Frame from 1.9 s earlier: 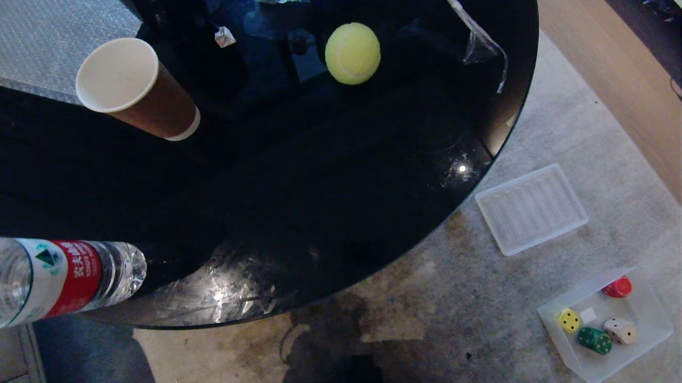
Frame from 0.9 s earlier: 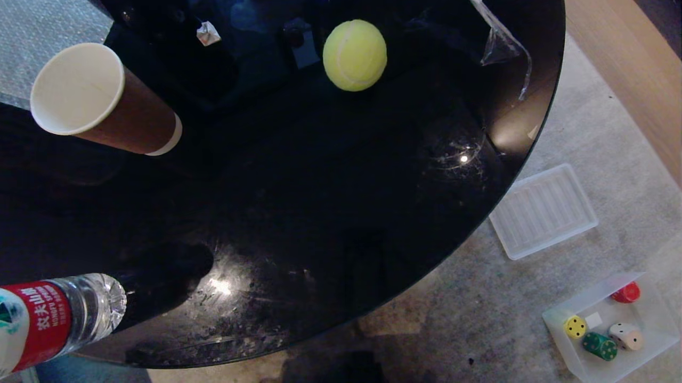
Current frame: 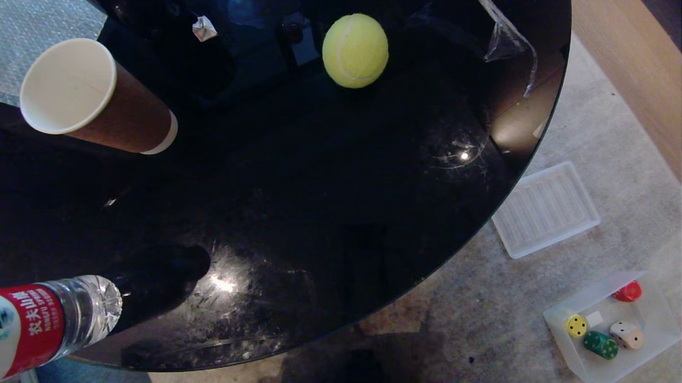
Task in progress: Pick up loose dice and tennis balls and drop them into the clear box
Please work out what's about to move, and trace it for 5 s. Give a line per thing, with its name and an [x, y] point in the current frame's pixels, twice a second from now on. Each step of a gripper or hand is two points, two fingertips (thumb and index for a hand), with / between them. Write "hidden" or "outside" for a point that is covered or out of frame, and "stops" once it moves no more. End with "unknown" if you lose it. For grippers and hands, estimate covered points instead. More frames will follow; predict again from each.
yellow-green tennis ball: hidden hidden hidden hidden hidden hidden hidden hidden [518, 195] [588, 258] hidden
robot's right gripper: outside [576, 214]/[577, 214] [486, 201]/[497, 200] [468, 207]/[496, 195] [457, 212]/[490, 201] [446, 202]/[479, 190] [442, 200]/[475, 187] [446, 198]/[466, 189] [471, 190]/[492, 182] [563, 228]/[593, 222] outside

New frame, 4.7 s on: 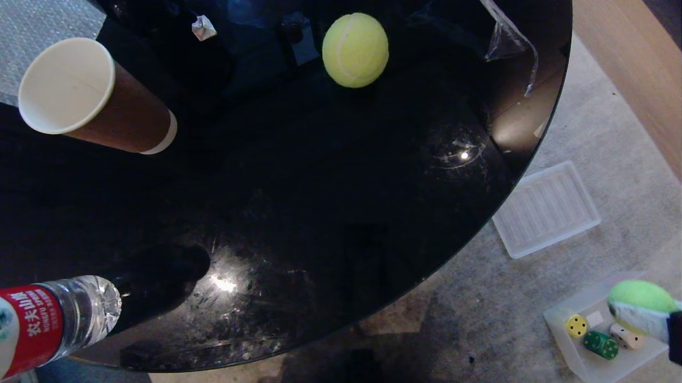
robot's right gripper: [617, 303]/[652, 299] outside outside outside stops

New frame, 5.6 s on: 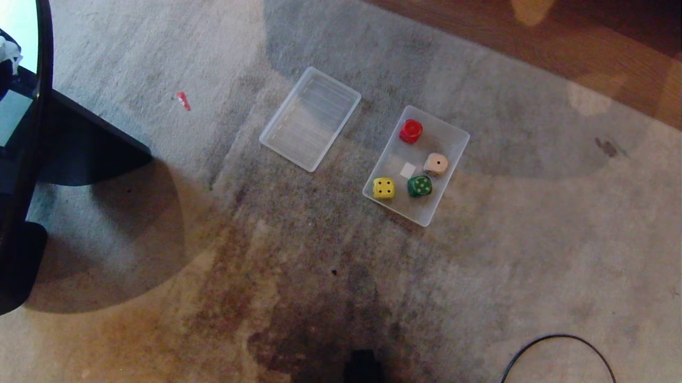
yellow-green tennis ball: hidden hidden hidden hidden hidden hidden [667, 281] [570, 208] [531, 194] [509, 186] [507, 185]
robot's right gripper: outside outside outside outside outside outside [667, 293]/outside [554, 200]/[583, 207] [516, 176]/[544, 184] [508, 183]/[543, 192] [556, 199]/[576, 202]

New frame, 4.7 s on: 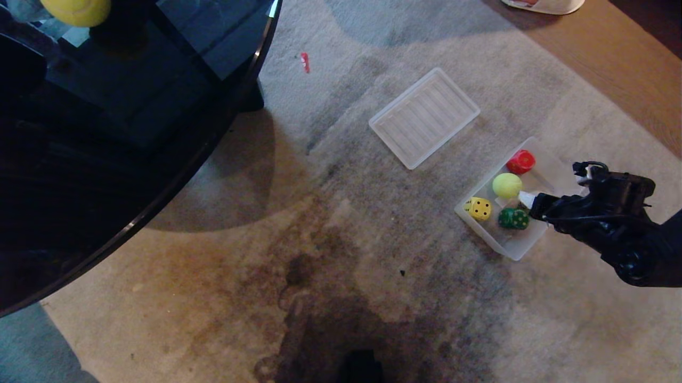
yellow-green tennis ball: [507, 185] [507, 185] [507, 185] [507, 185] [507, 185] [507, 185] [506, 186] [499, 195] [489, 209] [480, 224] [473, 239]
robot's right gripper: [523, 193]/[553, 200] [602, 222]/[603, 222] [654, 375]/[655, 374] outside outside outside stops

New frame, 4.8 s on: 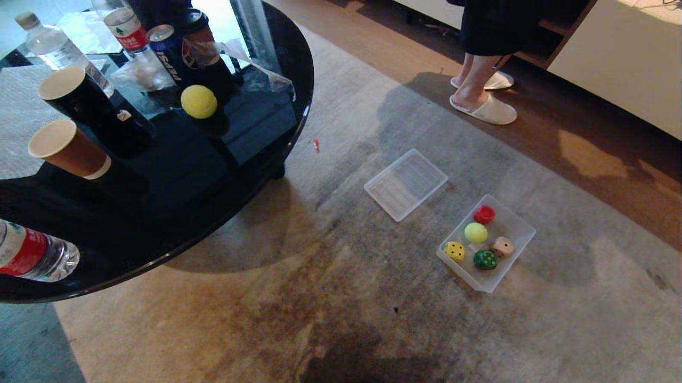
yellow-green tennis ball: [475, 233] [470, 248] [466, 263] [462, 278] [461, 294] [459, 308] [474, 323] [526, 349] hidden hidden hidden
hand on the left: outside outside outside [515, 69]/[511, 78] [506, 81]/[506, 89] [537, 97]/[543, 104] [558, 110]/[567, 115] outside outside outside outside

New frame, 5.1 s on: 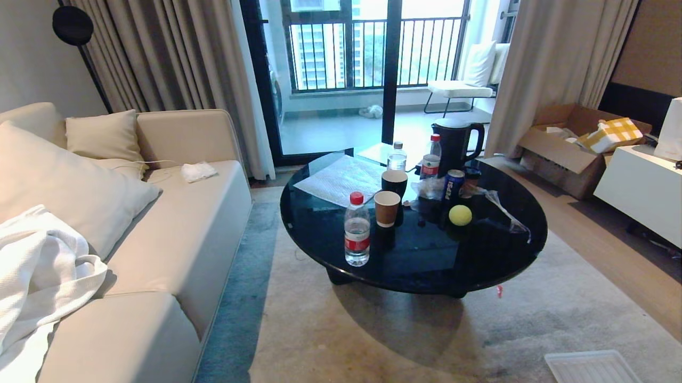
robot's right gripper: outside outside outside outside outside outside outside outside outside outside [646, 287]/[647, 287]

